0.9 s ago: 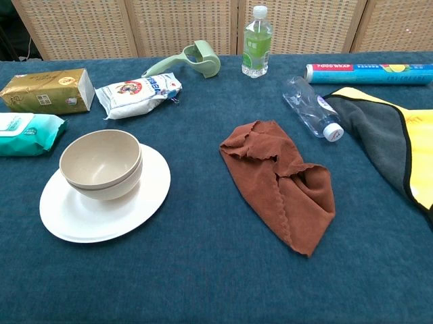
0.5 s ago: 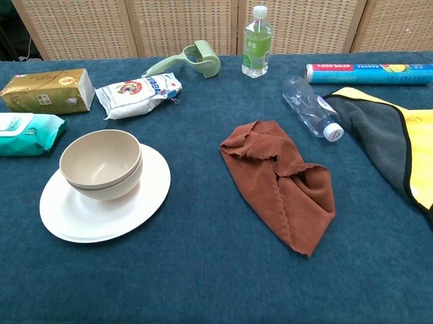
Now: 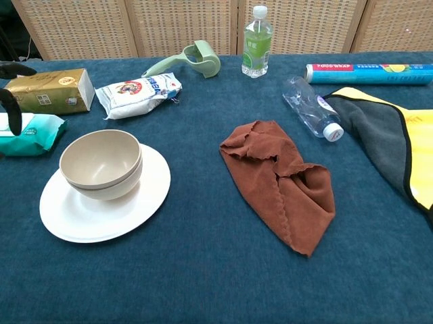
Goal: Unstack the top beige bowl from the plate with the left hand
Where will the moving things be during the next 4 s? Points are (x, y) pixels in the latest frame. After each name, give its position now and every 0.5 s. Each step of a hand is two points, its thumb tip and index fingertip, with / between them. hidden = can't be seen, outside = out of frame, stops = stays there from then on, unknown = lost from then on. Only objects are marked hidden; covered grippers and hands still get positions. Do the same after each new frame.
beige bowl: (101, 161) (101, 161) (104, 160) (104, 154) (97, 113) (117, 81) (154, 92) (162, 107) (165, 112)
left robot hand: (2, 156)/(16, 134) (42, 180)/(55, 161) (61, 179)/(73, 164) (74, 177)/(80, 168) (71, 144)/(71, 137) (94, 108)/(94, 101) (136, 111)/(137, 105) (144, 126)/(146, 113) (110, 100)/(119, 71)

